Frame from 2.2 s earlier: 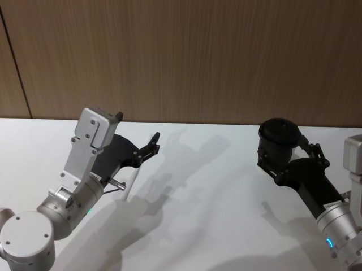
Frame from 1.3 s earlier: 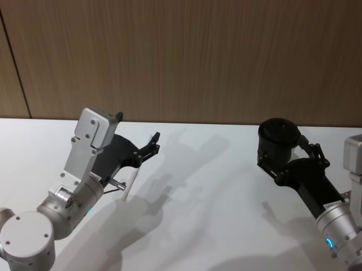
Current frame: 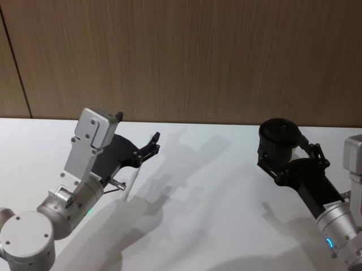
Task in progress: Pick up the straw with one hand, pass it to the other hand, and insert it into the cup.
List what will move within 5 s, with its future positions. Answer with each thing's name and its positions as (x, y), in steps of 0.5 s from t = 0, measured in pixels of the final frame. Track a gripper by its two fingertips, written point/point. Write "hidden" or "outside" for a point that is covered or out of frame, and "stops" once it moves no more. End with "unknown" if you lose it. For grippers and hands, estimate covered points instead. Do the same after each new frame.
robot's left gripper: (122, 114)/(157, 134) (122, 114)/(157, 134) (121, 115)/(156, 136) (111, 130)/(147, 147) (98, 143)/(136, 156) (98, 153)/(134, 165) (103, 161)/(139, 170) (103, 165)/(139, 172) (103, 167)/(140, 171) (108, 169)/(143, 174) (109, 173)/(144, 177)

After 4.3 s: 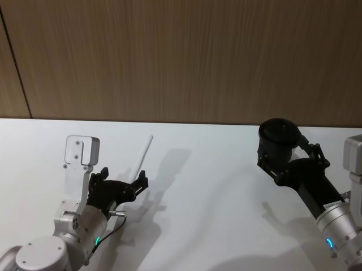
white straw: (139, 167) (139, 167) (139, 167) (139, 167) (139, 167) (139, 167) (139, 167) (140, 166) (140, 165) (143, 162) (150, 148)
robot's left gripper: (106, 169)/(142, 173) (109, 171)/(144, 176) (109, 175)/(144, 179) (110, 178)/(145, 182) (111, 180)/(145, 184) (118, 181)/(140, 183) (125, 183)/(132, 183) (127, 183)/(128, 184) (127, 183)/(128, 184) (128, 182)/(129, 182) (134, 168)/(135, 169)

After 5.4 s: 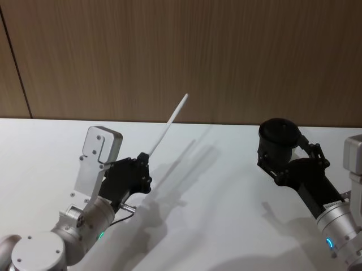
white straw: (162, 134) (188, 116) (205, 105) (208, 102) (211, 100) stops
robot's left gripper: (144, 155)/(145, 156) (164, 137)/(166, 138) (178, 127)/(179, 128) (182, 124)/(183, 124) stops
robot's right gripper: (261, 147)/(300, 138) (261, 147)/(300, 138) (261, 147)/(300, 138) (261, 147)/(300, 138) (261, 143)/(300, 134) (263, 125)/(300, 122) (265, 107)/(297, 112) (252, 95)/(276, 104) (238, 93)/(259, 100) (227, 91)/(248, 99) (217, 90)/(238, 98)

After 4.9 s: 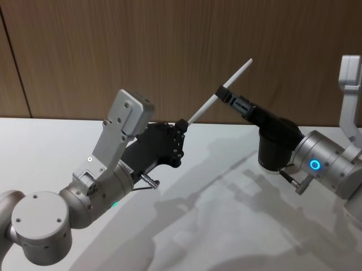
white straw: (212, 100) (212, 100) (212, 100) (212, 100) (212, 100) (212, 100) (213, 102) (218, 104) (221, 101) (222, 89) (232, 65)
robot's left gripper: (184, 122)/(185, 123) (184, 122)/(185, 123) (184, 122)/(185, 123) (184, 122)/(185, 123) (184, 122)/(185, 123) (184, 122)/(185, 123) (184, 122)/(185, 123) (184, 122)/(185, 123) (181, 118)/(190, 125) (174, 111)/(199, 131) (169, 109)/(203, 135)
robot's right gripper: (219, 90)/(239, 99) (213, 85)/(234, 94) (213, 82)/(233, 91) (213, 80)/(233, 89) (213, 80)/(233, 89) (216, 81)/(229, 87) (222, 84)/(226, 86) (225, 85)/(226, 86) (223, 86)/(224, 86) (221, 74)/(222, 74) (233, 45)/(234, 45)

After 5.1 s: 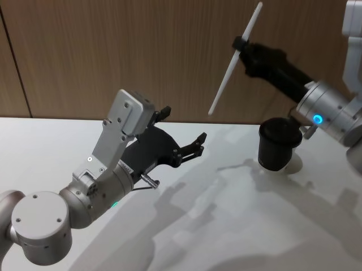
white straw: (235, 58) (261, 29) (274, 27) (289, 33) (297, 45) (300, 60) (300, 67) (299, 76) (292, 91) (286, 105) (283, 114)
robot's right gripper: (237, 38)/(238, 38) (259, 15)/(260, 15) (271, 14)/(272, 13) (288, 17)/(289, 16) (296, 28)/(297, 28) (299, 43)/(300, 42) (300, 52)/(301, 51) (298, 57)/(299, 56) (294, 60)/(295, 59) (288, 61)/(295, 58) (282, 64)/(300, 54)

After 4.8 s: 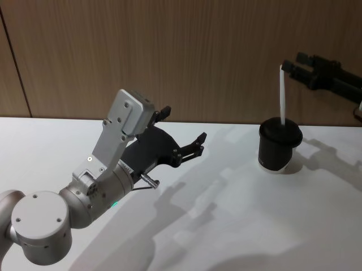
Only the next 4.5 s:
robot's left gripper: (169, 109)/(203, 135) (169, 107)/(203, 134) (160, 89)/(194, 115) (155, 72)/(191, 98) (162, 69)/(197, 95) (172, 71)/(206, 98) (178, 73)/(212, 99) (181, 73)/(214, 100) stops
robot's right gripper: (284, 63)/(297, 56) (280, 65)/(302, 52) (278, 62)/(303, 46) (277, 66)/(305, 49) (267, 75)/(296, 56) (256, 76)/(285, 55) (252, 72)/(282, 52) stops

